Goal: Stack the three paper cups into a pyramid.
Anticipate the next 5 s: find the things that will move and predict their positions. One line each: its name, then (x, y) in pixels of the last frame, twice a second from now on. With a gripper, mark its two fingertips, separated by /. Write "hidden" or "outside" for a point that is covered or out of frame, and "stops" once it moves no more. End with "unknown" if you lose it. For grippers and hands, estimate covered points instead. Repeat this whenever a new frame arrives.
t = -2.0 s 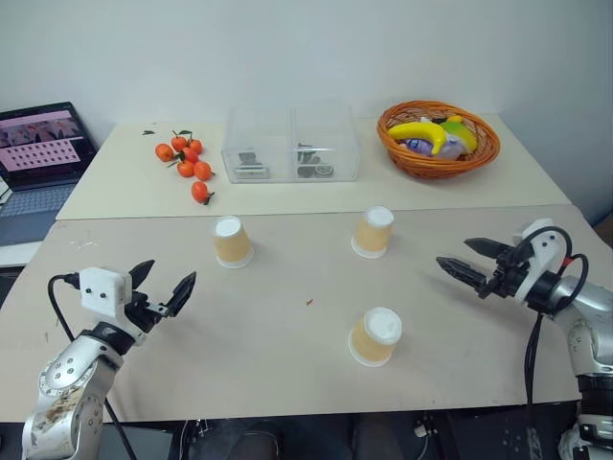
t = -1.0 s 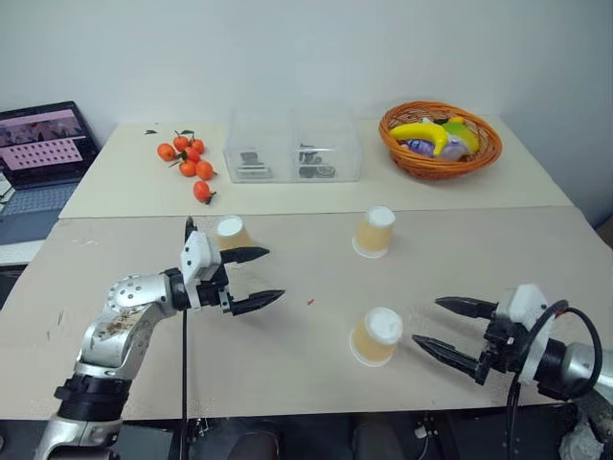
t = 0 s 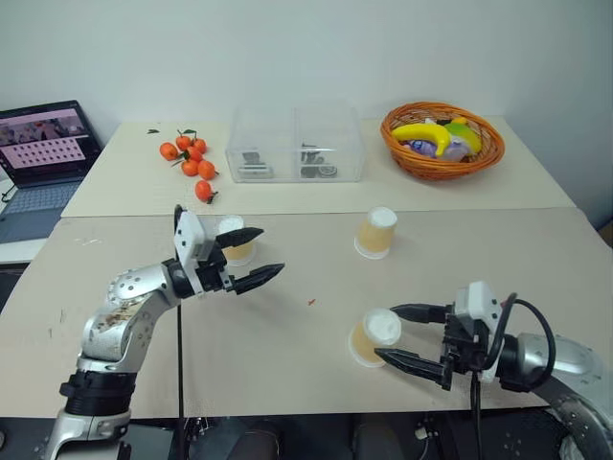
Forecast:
tan paper cup: (375, 336) (371, 324) (347, 298) (289, 284) (290, 285) (295, 287) (286, 289) stops
tan paper cup: (374, 232) (374, 232) (374, 232) (374, 232) (374, 232) (374, 232) (363, 229) (361, 227) (361, 228) (360, 232) (346, 258)
tan paper cup: (235, 241) (234, 241) (231, 241) (229, 241) (229, 241) (233, 240) (222, 242) stops
left gripper: (264, 230)/(284, 264) (248, 217)/(274, 247) (218, 213)/(252, 237) (193, 235)/(232, 256) (187, 249)/(227, 268) (221, 259)/(253, 290) (255, 257)/(279, 299) (250, 256)/(276, 294) (240, 262)/(268, 295) (230, 267)/(260, 297) (225, 267)/(256, 295)
right gripper: (389, 309)/(374, 350) (371, 296)/(358, 331) (342, 272)/(331, 303) (285, 257)/(276, 291) (294, 259)/(285, 297) (338, 258)/(335, 290) (393, 223)/(372, 249) (378, 209)/(358, 235) (366, 203)/(348, 227) (362, 205)/(347, 226) (346, 229)/(334, 254)

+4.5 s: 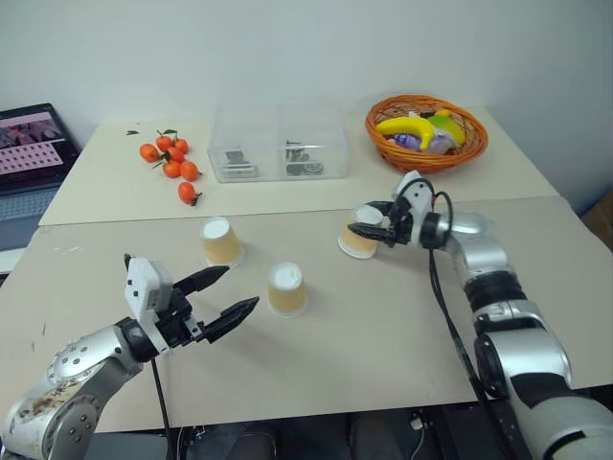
tan paper cup: (360, 232) (346, 258) (332, 284) stops
tan paper cup: (220, 243) (220, 243) (220, 243) (220, 243) (220, 243) (220, 243) (223, 242) (223, 242) (228, 244) (260, 191) (283, 198)
left gripper: (230, 267)/(260, 297) (225, 267)/(256, 295) (220, 266)/(253, 293) (202, 264)/(235, 285) (179, 262)/(214, 276) (165, 262)/(201, 271) (179, 243)/(213, 254) (201, 228)/(232, 243) (217, 223)/(243, 235) (246, 160)/(278, 180) (273, 164)/(302, 190)
right gripper: (362, 205)/(347, 226) (346, 229)/(334, 254) (330, 253)/(322, 282) (346, 247)/(338, 275) (370, 239)/(360, 264) (387, 229)/(374, 255) (379, 220)/(367, 250) (379, 219)/(366, 251) (382, 218)/(367, 249) (381, 221)/(367, 252) (384, 224)/(369, 255)

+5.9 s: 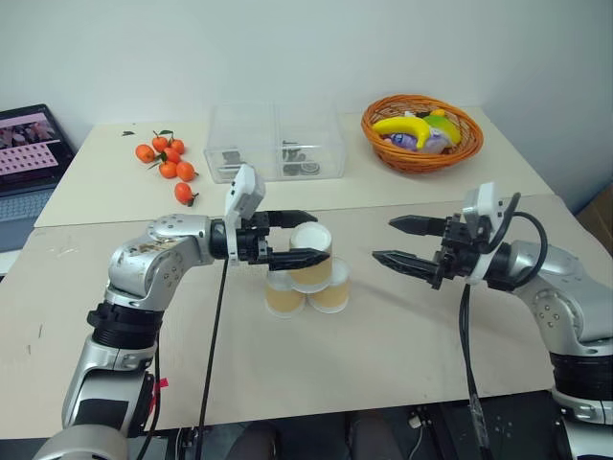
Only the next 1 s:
left gripper: (318, 219)/(330, 255) (257, 229)/(278, 250) (180, 244)/(211, 248)
right gripper: (388, 222)/(372, 253) (395, 224)/(378, 253) (402, 226)/(385, 252)

